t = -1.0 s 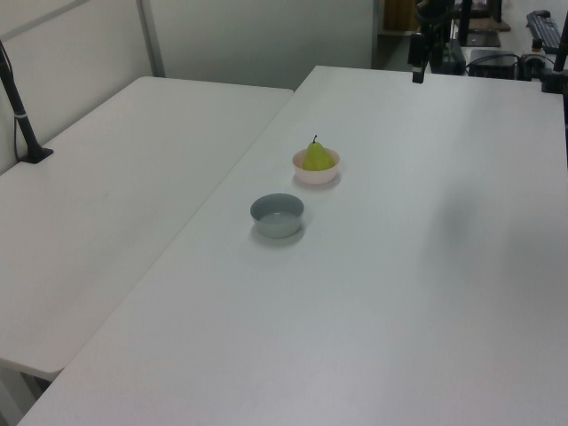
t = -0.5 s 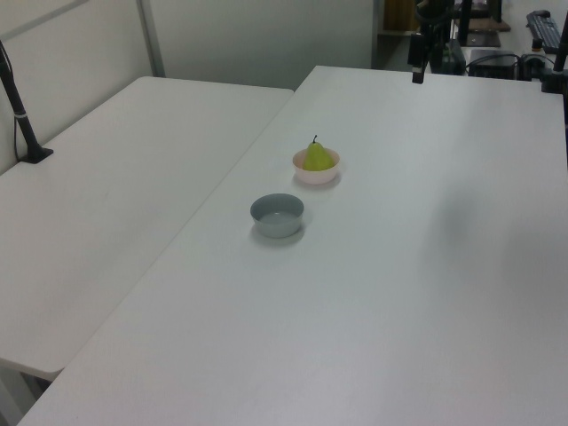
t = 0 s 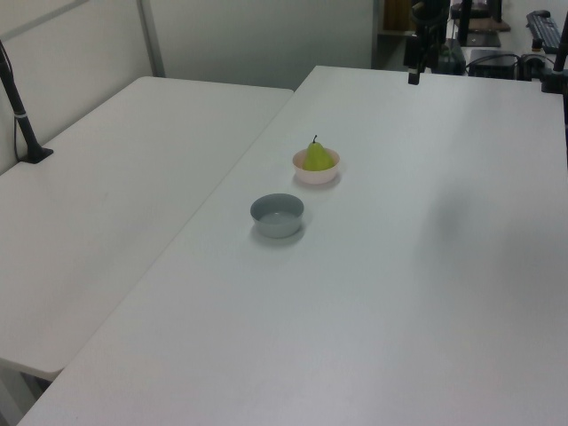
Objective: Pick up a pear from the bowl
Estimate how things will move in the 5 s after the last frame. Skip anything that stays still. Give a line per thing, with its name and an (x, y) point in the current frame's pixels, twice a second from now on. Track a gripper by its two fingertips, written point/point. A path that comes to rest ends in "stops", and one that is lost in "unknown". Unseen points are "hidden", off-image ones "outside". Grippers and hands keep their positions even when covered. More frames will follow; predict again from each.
green pear: (318, 160) (318, 160) (318, 160) (318, 160) (318, 160) (318, 160) (318, 160) (318, 160) (317, 158) (315, 135) (336, 125)
gripper: (431, 69)/(414, 84) (383, 78)/(365, 93) (337, 95)/(320, 112) (327, 121)/(311, 139) (327, 141)/(311, 160) (325, 147)/(310, 167) (323, 154)/(311, 169) (321, 155)/(312, 168) (319, 152)/(310, 166) (317, 124)/(307, 137) (338, 115)/(329, 127)

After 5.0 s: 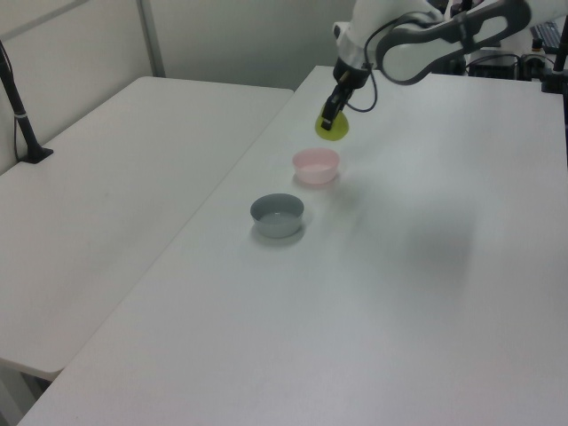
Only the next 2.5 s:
green pear: (332, 124) (378, 133) (387, 171) (390, 193) stops
gripper: (335, 116)/(326, 128) (380, 125)/(372, 137) (388, 170)/(383, 184) (389, 184)/(384, 199) (386, 167)/(378, 189) (398, 112)/(385, 132)

